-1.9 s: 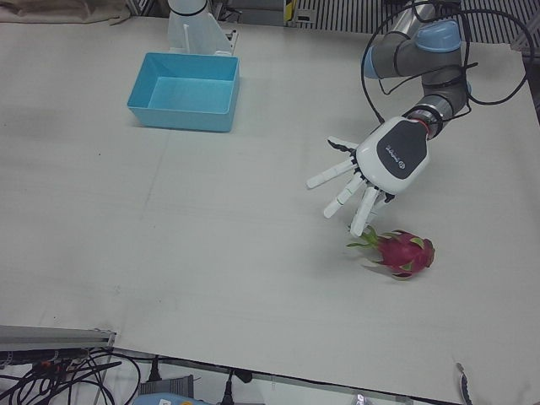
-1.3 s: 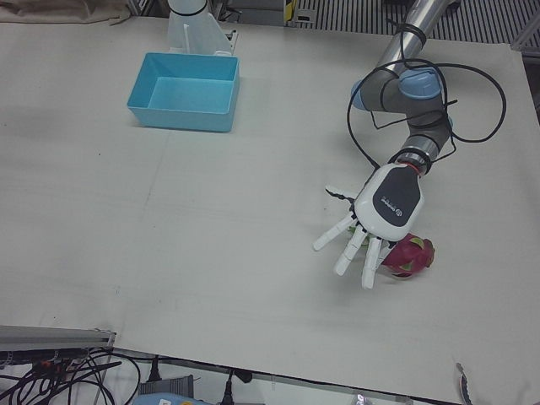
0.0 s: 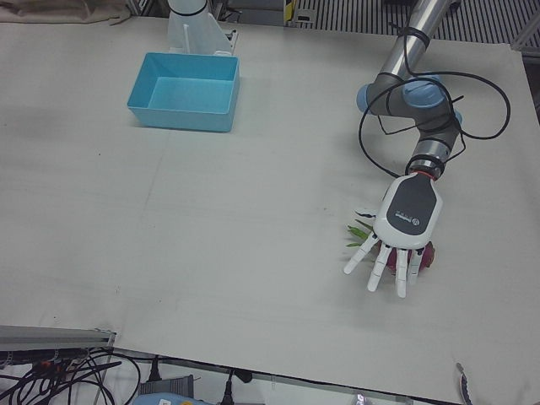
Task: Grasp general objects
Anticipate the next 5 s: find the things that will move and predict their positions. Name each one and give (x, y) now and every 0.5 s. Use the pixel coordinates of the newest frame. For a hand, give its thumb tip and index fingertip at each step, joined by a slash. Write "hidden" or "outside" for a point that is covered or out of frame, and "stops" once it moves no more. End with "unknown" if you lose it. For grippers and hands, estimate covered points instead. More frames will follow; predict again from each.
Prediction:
white five-fingered robot hand: (357, 212)/(346, 271) (358, 219)/(351, 282) (364, 216)/(357, 275) (371, 209)/(363, 262) (367, 213)/(357, 267) (362, 218)/(350, 272) (361, 221)/(350, 276) (365, 222)/(355, 278) (369, 224)/(360, 280) (374, 227)/(366, 278) (379, 230)/(372, 276)

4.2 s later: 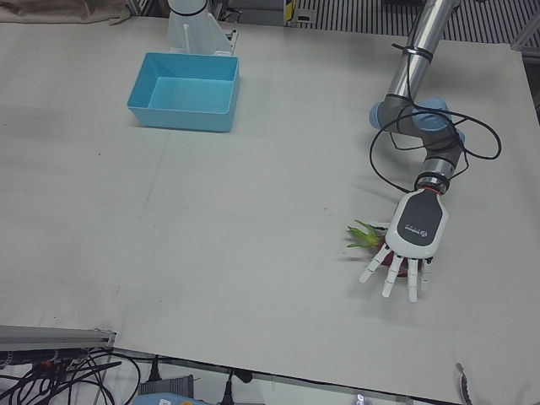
red dragon fruit with green leaves: (399, 252) (400, 252) (402, 252) (403, 252) (404, 249) (407, 238) (408, 211) (399, 178) (382, 145) (348, 113) (306, 82)
white five-fingered robot hand: (370, 224)/(362, 280) (376, 228)/(368, 278) (381, 231)/(373, 275) (384, 233)/(378, 272) (383, 232)/(382, 266) (379, 226)/(387, 254) (383, 203)/(392, 227) (380, 171)/(386, 194) (368, 136)/(368, 160) (340, 102)/(328, 126) (304, 68)/(279, 91)

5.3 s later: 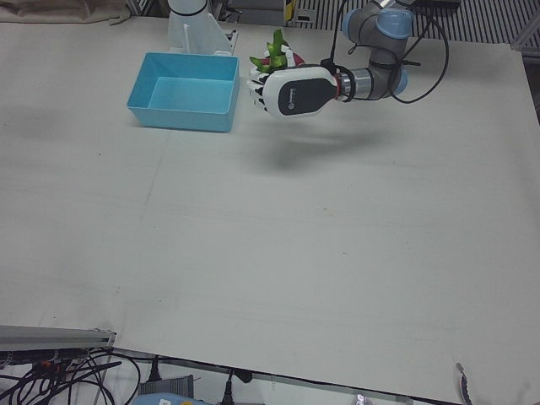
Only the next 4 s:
red dragon fruit with green leaves: (283, 65) (223, 30) (180, 9) (163, 11) (145, 13) (138, 21) (134, 30) (146, 51) (164, 74)
white five-fingered robot hand: (284, 49)/(252, 73) (227, 19)/(193, 35) (183, 1)/(149, 13) (161, 1)/(130, 18) (139, 1)/(112, 22) (128, 1)/(102, 31) (121, 2)/(95, 41) (123, 1)/(88, 40) (127, 1)/(82, 35)

